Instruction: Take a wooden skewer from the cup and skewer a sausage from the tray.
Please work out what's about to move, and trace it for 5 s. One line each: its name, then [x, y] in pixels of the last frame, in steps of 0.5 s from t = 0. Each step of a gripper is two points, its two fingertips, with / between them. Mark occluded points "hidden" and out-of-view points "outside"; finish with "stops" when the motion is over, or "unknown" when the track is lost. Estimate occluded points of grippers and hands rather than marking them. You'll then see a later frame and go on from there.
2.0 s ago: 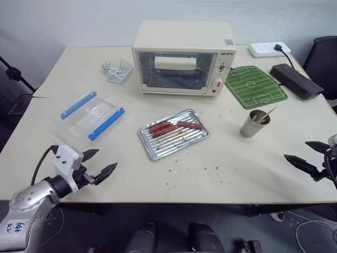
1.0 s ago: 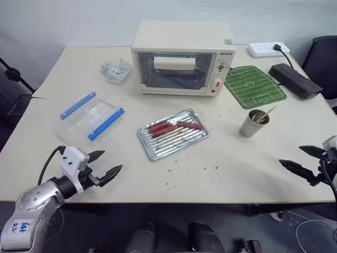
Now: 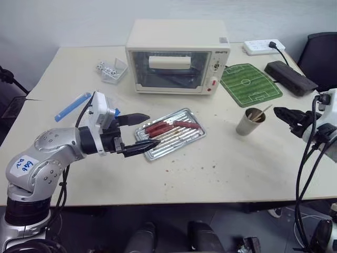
wooden skewer: [258, 117] [253, 115] [252, 116] [257, 97] [263, 74] [224, 60] [185, 84] [184, 81] [184, 82] [186, 82] [169, 83]
red sausage: [186, 124] [184, 124] [184, 124] [183, 124] [182, 124] [181, 123] stops
left gripper: [150, 117]/[161, 141] [154, 117]/[164, 140] [153, 114]/[164, 138] [159, 109]/[171, 134] [167, 103]/[179, 129] [179, 98]/[191, 126] [166, 75]/[186, 97] [169, 80]/[185, 96] [175, 87]/[179, 91] [176, 88]/[181, 91] [156, 92]/[161, 95]
right gripper: [274, 109]/[277, 111] [262, 103]/[263, 108] [257, 103]/[258, 106] [268, 79]/[268, 82] [279, 47]/[280, 51] [240, 36]/[242, 41] [200, 62]/[201, 66] [200, 59]/[201, 63] [199, 61]/[201, 65] [202, 62]/[203, 66] [201, 64]/[209, 83]

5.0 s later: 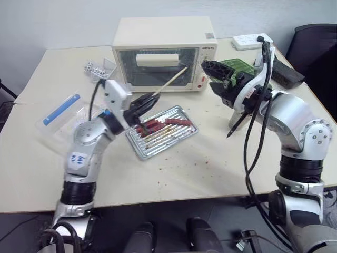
wooden skewer: [169, 83] [136, 121] [132, 118] [131, 114] [134, 112] [135, 108] [138, 115] [166, 134] [161, 139] [163, 141] [166, 141]
red sausage: [178, 122] [180, 122] [177, 122] [175, 122] [173, 124] [172, 124] [180, 126] [199, 150] [209, 143] [204, 142] [199, 143]
left gripper: [156, 92]/[161, 95] [124, 125]/[128, 128] [120, 124]/[124, 126] [118, 121]/[123, 124] [121, 117]/[126, 120] [122, 113]/[126, 116] [125, 120]/[129, 123] [147, 131]/[151, 137] [143, 136]/[146, 141] [146, 137]/[149, 143] [149, 138]/[152, 143]
right gripper: [201, 64]/[209, 83] [179, 107]/[197, 92] [174, 128]/[182, 112] [174, 130]/[179, 113] [173, 127]/[176, 119] [172, 126]/[175, 120] [179, 130]/[181, 124] [201, 154]/[202, 145] [211, 148]/[213, 139] [206, 147]/[208, 138] [201, 148]/[203, 139]

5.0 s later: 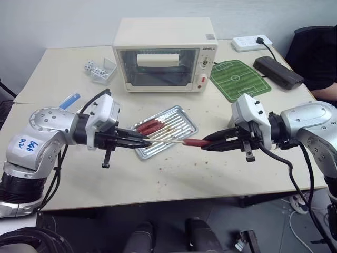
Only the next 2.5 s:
wooden skewer: [166, 141] [163, 134] [124, 114] [80, 110] [73, 117] [83, 121]
red sausage: [199, 143] [186, 134] [141, 104] [92, 100] [84, 107] [94, 112]
left gripper: [149, 138]/[152, 143] [147, 133]/[150, 138] [110, 120]/[114, 123] [72, 118]/[76, 120] [63, 123]/[68, 125] [67, 120]/[78, 124]
right gripper: [201, 148]/[203, 139] [196, 137]/[199, 126] [205, 108]/[213, 87] [206, 120]/[211, 93] stops

